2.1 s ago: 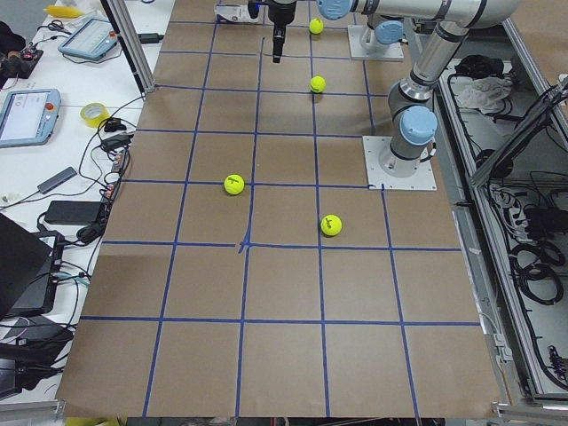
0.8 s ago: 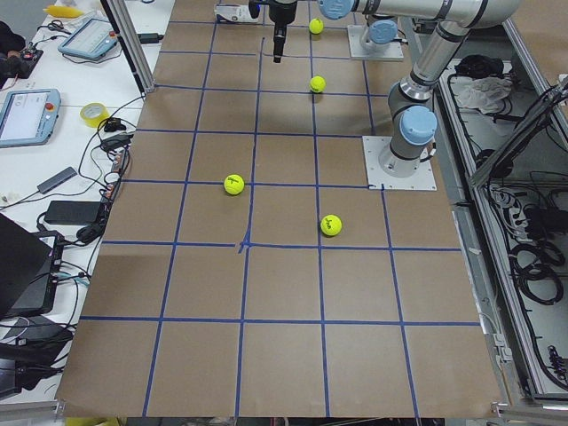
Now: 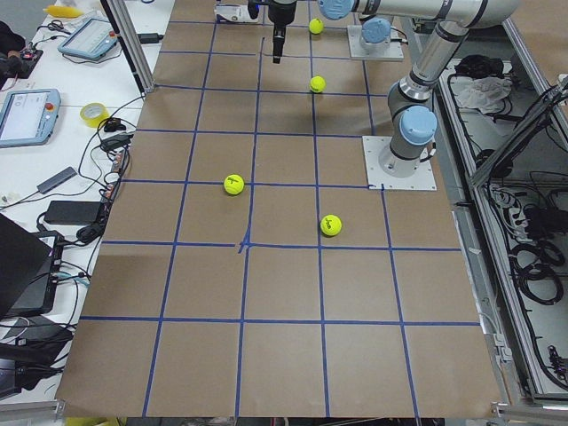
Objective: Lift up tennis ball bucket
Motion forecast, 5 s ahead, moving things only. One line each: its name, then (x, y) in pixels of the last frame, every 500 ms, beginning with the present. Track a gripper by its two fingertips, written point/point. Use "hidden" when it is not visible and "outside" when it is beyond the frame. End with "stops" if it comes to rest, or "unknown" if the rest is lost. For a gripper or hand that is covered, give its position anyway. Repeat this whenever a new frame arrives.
clear tennis ball can with white label: (238, 13) (238, 13) (238, 13) (238, 13) (236, 14) (235, 15) (233, 20) (226, 45) (229, 66) (233, 86) (236, 93)
robot's right gripper: (220, 0)/outside (219, 15)/(219, 3) (219, 21)/(219, 10) (218, 22)/(217, 12) (216, 18)/(215, 9) (218, 17)/(216, 9) (216, 32)/(208, 25) (217, 60)/(204, 53) (232, 88)/(216, 84) (241, 99)/(223, 97) (247, 106)/(229, 104)

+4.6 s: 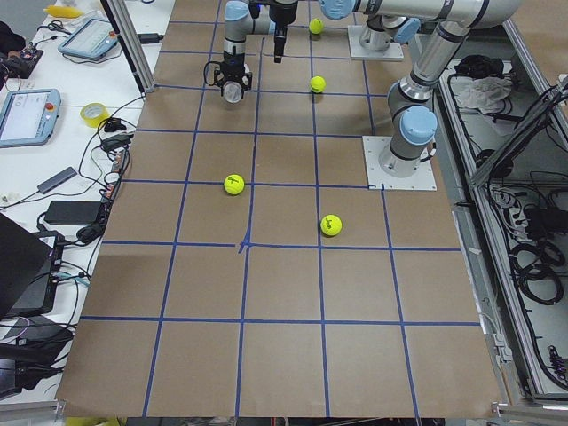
clear tennis ball can with white label: (233, 89) (237, 94) (240, 99) stops
robot's left gripper: (277, 64)/(279, 45) (277, 64)/(279, 45) (278, 64)/(279, 45) (277, 63)/(279, 45) (274, 66)/(275, 47) (258, 71)/(260, 51) (242, 94)/(245, 73) (228, 111)/(231, 90) (232, 116)/(233, 94) (239, 117)/(238, 95) (239, 111)/(238, 93)
robot's right gripper: (242, 100)/(224, 98) (248, 107)/(229, 105) (250, 107)/(228, 106) (237, 89)/(216, 85) (232, 59)/(211, 54) (245, 13)/(226, 8) outside outside outside outside outside

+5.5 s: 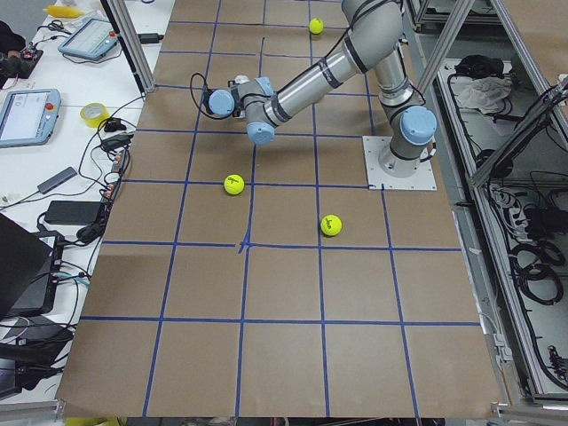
clear tennis ball can with white label: (241, 99) hidden hidden (227, 73) (224, 82) (224, 87) stops
robot's left gripper: (238, 99)/(238, 97) (235, 85)/(235, 83) (231, 66)/(231, 65) (226, 62)/(226, 60) (224, 66)/(224, 65) (224, 72)/(224, 71) (225, 73)/(226, 72) (225, 73)/(227, 65) (225, 56)/(228, 42) (247, 43)/(249, 29) (268, 56)/(268, 40)

